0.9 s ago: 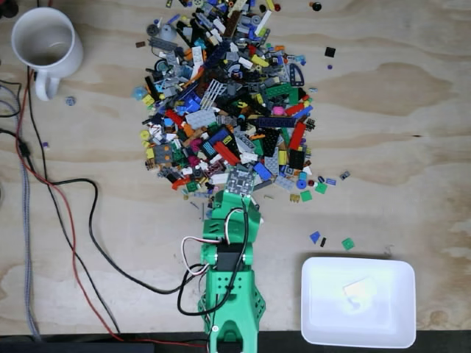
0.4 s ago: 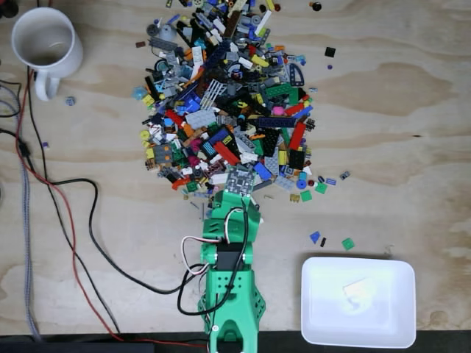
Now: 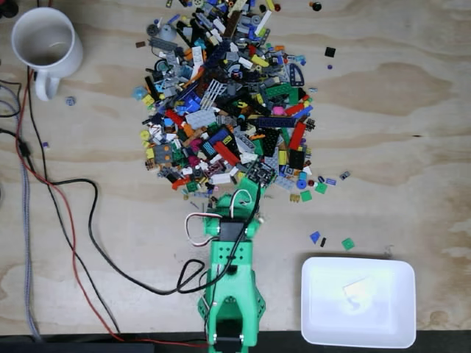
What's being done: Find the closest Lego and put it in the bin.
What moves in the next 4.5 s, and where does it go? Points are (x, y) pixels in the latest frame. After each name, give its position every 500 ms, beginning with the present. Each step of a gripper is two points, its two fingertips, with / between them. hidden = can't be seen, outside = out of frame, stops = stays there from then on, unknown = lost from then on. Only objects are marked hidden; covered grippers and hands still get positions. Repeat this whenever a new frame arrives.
gripper: (239, 209)/(228, 219) (240, 210)/(226, 216) (239, 208)/(226, 214) (242, 206)/(238, 208) (248, 185)/(244, 187) (349, 238)/(344, 238) (365, 292)/(349, 290) (309, 199)/(294, 207) (234, 186)/(226, 200) (233, 187)/(226, 201)

